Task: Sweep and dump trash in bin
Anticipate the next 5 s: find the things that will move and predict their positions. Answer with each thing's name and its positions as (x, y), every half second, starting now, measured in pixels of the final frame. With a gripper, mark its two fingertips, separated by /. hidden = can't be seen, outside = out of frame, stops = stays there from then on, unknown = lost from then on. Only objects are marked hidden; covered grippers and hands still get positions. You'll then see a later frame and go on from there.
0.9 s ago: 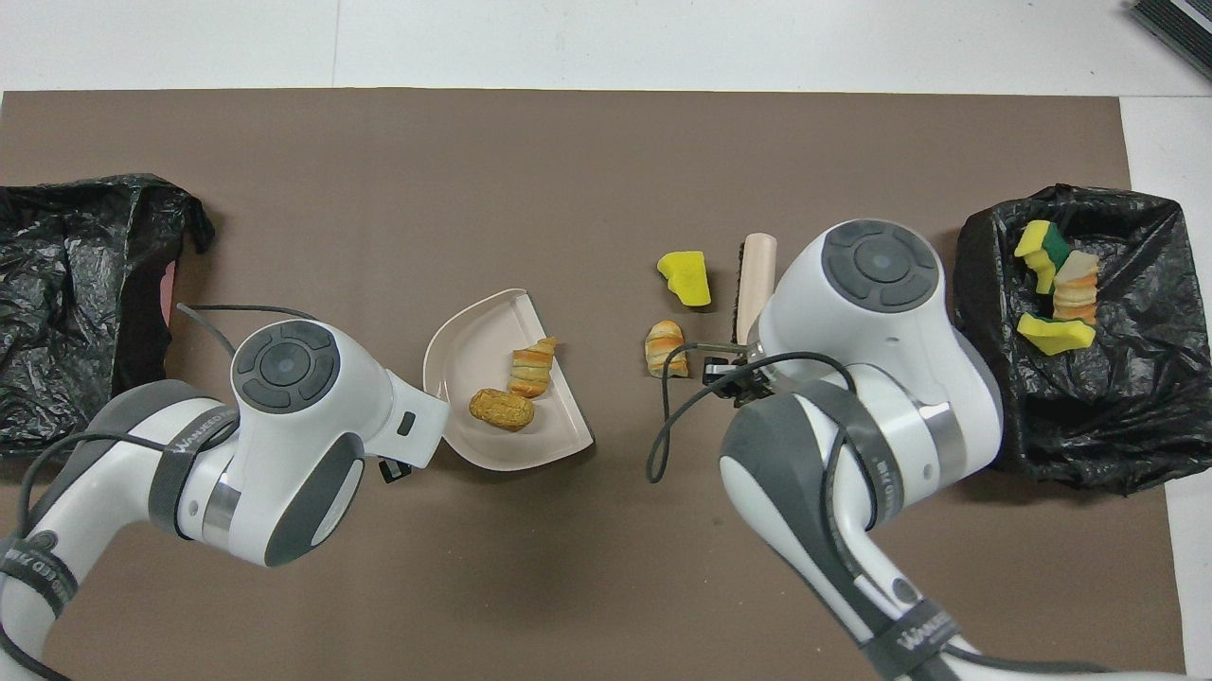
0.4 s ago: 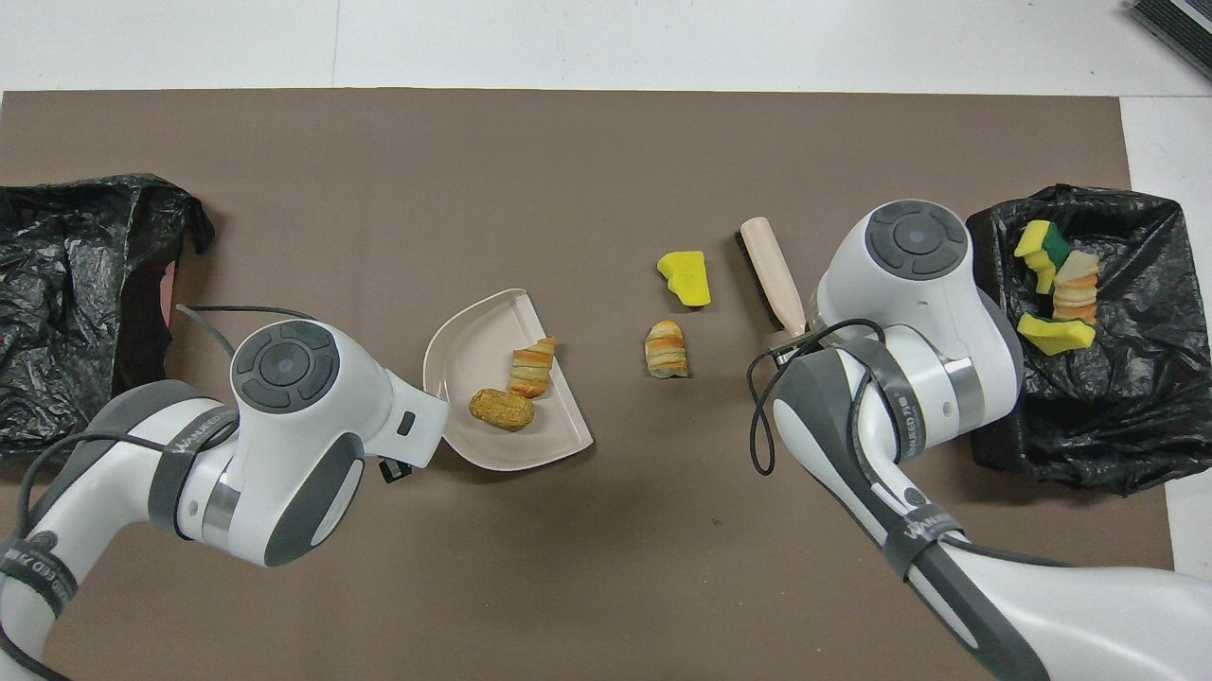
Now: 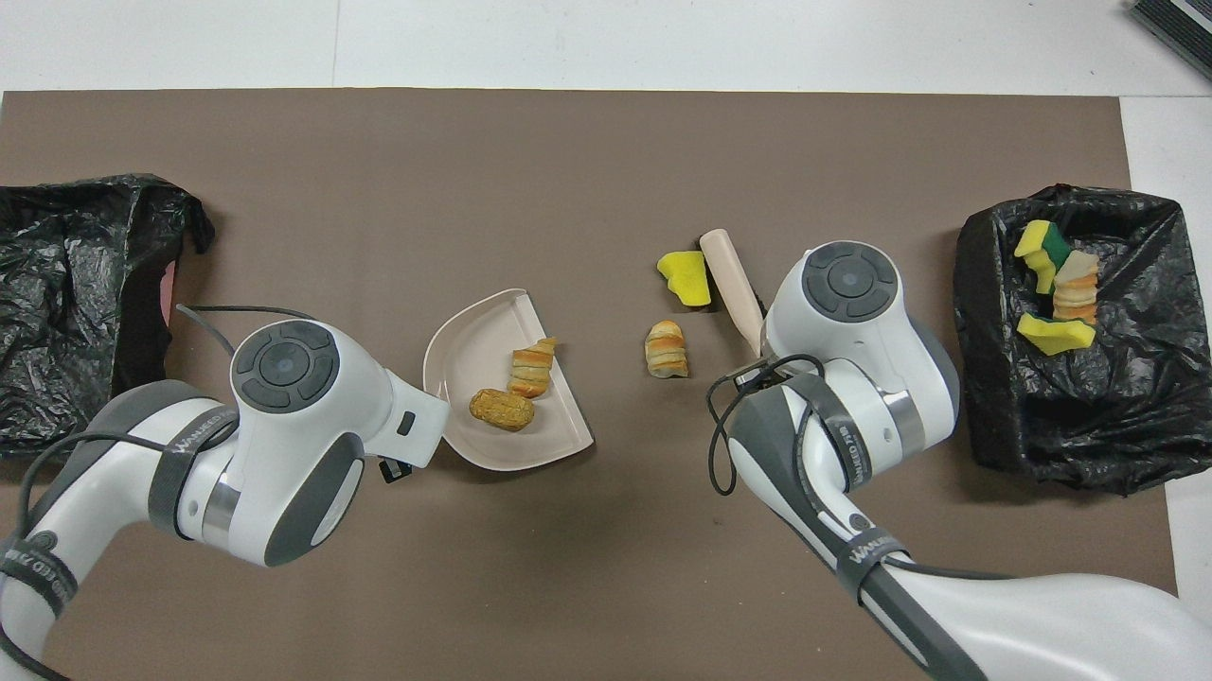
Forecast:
beige dustpan: (489, 386) (489, 386) (489, 386) (474, 372) (408, 337) (281, 294) (101, 277) (0, 280) hidden hidden hidden
beige hand brush: (756, 337) (654, 386) (562, 420) (594, 411) (592, 446) (543, 519) stops
yellow sponge piece: (686, 278) (595, 320) (498, 338) (484, 322) (404, 285) (266, 240) (93, 223) hidden hidden (2, 242) (2, 245)
striped bread roll: (667, 350) (621, 378) (530, 426) (520, 411) (464, 365) (353, 309) (181, 281) (33, 288) (21, 305) (19, 322) (21, 333)
striped croissant: (532, 367) (532, 367) (475, 381) (455, 370) (388, 339) (265, 298) (104, 284) hidden hidden hidden (49, 265)
golden brown nugget: (500, 409) (500, 409) (477, 428) (465, 417) (407, 382) (295, 339) (123, 320) hidden hidden hidden (80, 309)
robot's left gripper: (396, 439)/(387, 417) (396, 439)/(387, 417) (396, 439)/(387, 417) (393, 436)/(382, 417) (345, 413)/(330, 394) (211, 388)/(190, 373) (16, 386)/outside outside outside outside outside
robot's right gripper: (783, 372)/(766, 379) (683, 424)/(665, 430) (582, 470)/(563, 475) (641, 443)/(622, 447) (601, 502)/(581, 504) (553, 580)/(532, 580) (570, 571)/(519, 569) (617, 500)/(535, 504) (781, 389)/(695, 412) (995, 312)/(908, 344) (1143, 314)/(1043, 331)

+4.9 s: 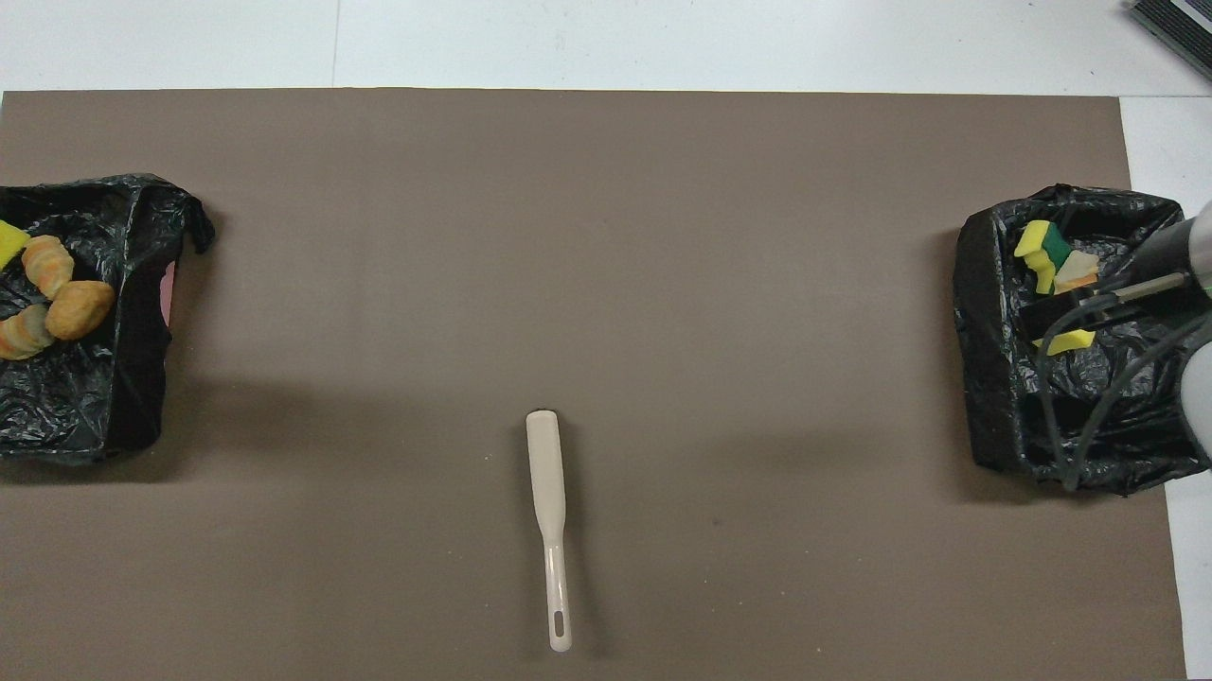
beige dustpan: hidden (0, 236) (73, 167) (266, 172) (486, 206) (570, 256) (589, 278) stops
robot's left gripper: outside outside outside (227, 274)/(200, 265) (476, 306)/(451, 302) (552, 334)/(529, 330) (594, 366)/(572, 365) (595, 349)/(546, 348) (465, 308)/(389, 307) (297, 308)/(211, 303) (213, 305)/(114, 302)
robot's right gripper: (1129, 306)/(1030, 327) (1169, 325)/(1061, 330) stops

